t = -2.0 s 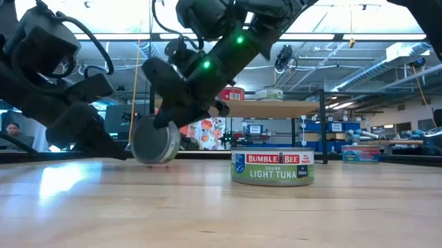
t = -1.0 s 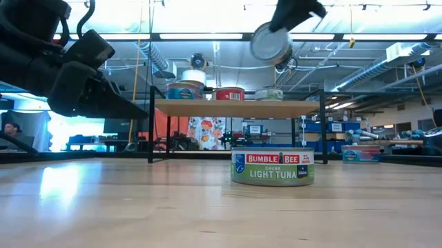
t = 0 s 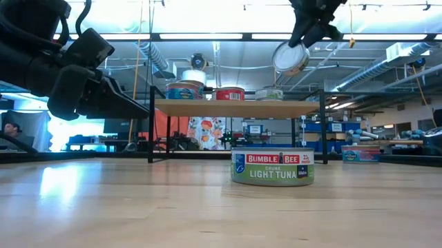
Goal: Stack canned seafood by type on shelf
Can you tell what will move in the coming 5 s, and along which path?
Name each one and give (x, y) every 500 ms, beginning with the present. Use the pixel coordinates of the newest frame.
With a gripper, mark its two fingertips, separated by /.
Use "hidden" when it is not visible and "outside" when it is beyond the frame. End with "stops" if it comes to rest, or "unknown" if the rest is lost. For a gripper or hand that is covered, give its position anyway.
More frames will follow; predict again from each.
green tuna can: (291, 58) (288, 69) (284, 81) (281, 91) (280, 94) (278, 98) stops
robot's right gripper: (289, 47)/(295, 52) (292, 57)/(298, 62) (277, 72)/(284, 79) (276, 77)/(290, 87) (281, 81)/(294, 89) (287, 69)/(293, 75) (323, 75)/(324, 75) (368, 115)/(369, 115) (371, 116)/(371, 116) (361, 121)/(361, 121) (363, 130)/(363, 130)

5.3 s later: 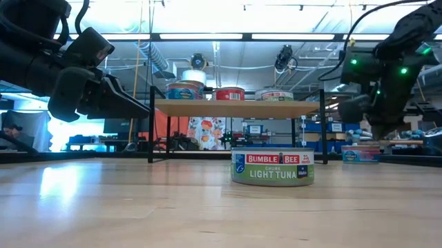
blue and pink salmon can: (360, 154) (373, 155) (386, 155) (393, 155) (375, 157) (357, 158) (348, 158) (346, 158) (344, 158) (341, 155) (334, 134)
robot's right gripper: (376, 141)/(376, 141) (367, 144)/(367, 144) (385, 152)/(385, 152) (415, 150)/(415, 150) (395, 147)/(395, 147) (348, 140)/(348, 140) (353, 132)/(348, 135) (358, 133)/(351, 127) (364, 152)/(358, 146) (358, 148)/(358, 147) (344, 111)/(344, 111)

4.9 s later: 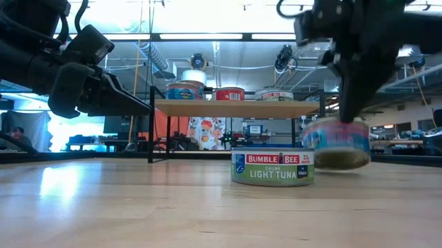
blue and pink salmon can: (336, 143) (297, 114) (244, 98) (210, 97) (199, 135) (196, 143) (197, 143) (199, 143) (198, 143) (176, 143) (161, 143)
robot's right gripper: (347, 122)/(347, 122) (310, 63)/(310, 63) (249, 61)/(249, 61) (217, 60)/(217, 60) (205, 99)/(205, 99) (210, 111)/(211, 114) (211, 85)/(218, 101) (206, 92)/(219, 100) (201, 122)/(213, 125) (205, 125)/(209, 127) (205, 124)/(208, 125)

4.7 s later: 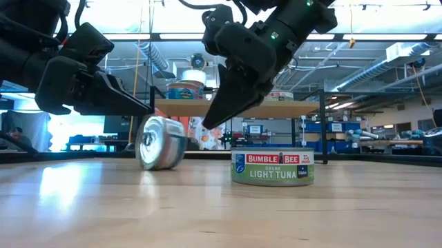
blue and pink salmon can: (162, 143) (161, 143) (155, 143) (150, 143) (148, 143) (147, 143) (145, 143) (142, 143) (140, 143) (138, 143) (136, 143)
robot's left gripper: (150, 112)/(146, 113) (153, 108)/(151, 108) (153, 104)/(152, 104) (147, 92)/(146, 92) (140, 99)/(138, 100) (126, 118)/(121, 120) (122, 125)/(117, 127) (117, 125)/(110, 128) (117, 125)/(110, 128) (116, 126)/(109, 128) (118, 121)/(111, 123)
robot's right gripper: (206, 125)/(208, 126) (197, 114)/(205, 119) (159, 100)/(187, 115) (144, 120)/(176, 128) (164, 129)/(195, 135) (151, 106)/(180, 113) (139, 128)/(168, 133) (129, 126)/(158, 130) (134, 128)/(160, 133) (137, 131)/(156, 134) (138, 139)/(149, 140)

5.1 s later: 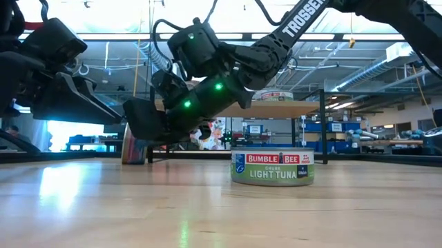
blue and pink salmon can: (135, 143) (135, 143) (135, 143) (135, 143) (139, 143) (141, 143) (141, 143) (141, 144) (138, 135) (132, 113) (154, 70)
robot's left gripper: (119, 121)/(112, 122) (129, 97)/(125, 94) (133, 106)/(133, 106) (134, 112)/(134, 112) (136, 125)/(136, 125) (142, 116)/(142, 116) (142, 116)/(142, 116) (143, 115)/(143, 115) (144, 112)/(144, 112) (144, 65)/(144, 65) (134, 23)/(134, 23)
robot's right gripper: (138, 142)/(149, 142) (140, 143)/(151, 143) (140, 126)/(145, 126) (140, 124)/(143, 124) (141, 124)/(142, 124) (136, 110)/(155, 114) (135, 99)/(171, 110) (127, 119)/(161, 125) (130, 127)/(147, 133) (124, 114)/(139, 121) (157, 39)/(169, 50)

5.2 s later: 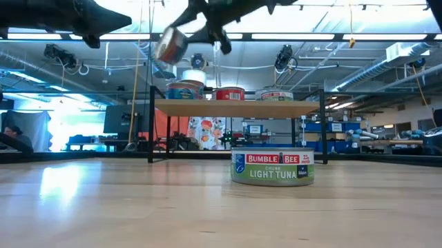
blue and pink salmon can: (171, 46) (181, 64) (171, 69) (172, 71) (175, 72) (179, 74) stops
robot's left gripper: (132, 21)/(132, 21) (132, 22)/(132, 21) (132, 22)/(132, 22) (132, 22)/(132, 22) (132, 22)/(132, 22) (132, 22)/(132, 22) (132, 23)/(132, 23) (132, 24)/(132, 24) (136, 30)/(135, 30) (144, 38)/(144, 38) (145, 38)/(145, 38)
robot's right gripper: (171, 27)/(181, 39) (182, 44)/(189, 57) (172, 53)/(178, 66) (173, 53)/(182, 70) (179, 57)/(191, 76) (183, 53)/(195, 73) (187, 29)/(194, 50) outside/(228, 1) (261, 44)/(259, 48) (294, 142)/(282, 139) (288, 158)/(287, 157)

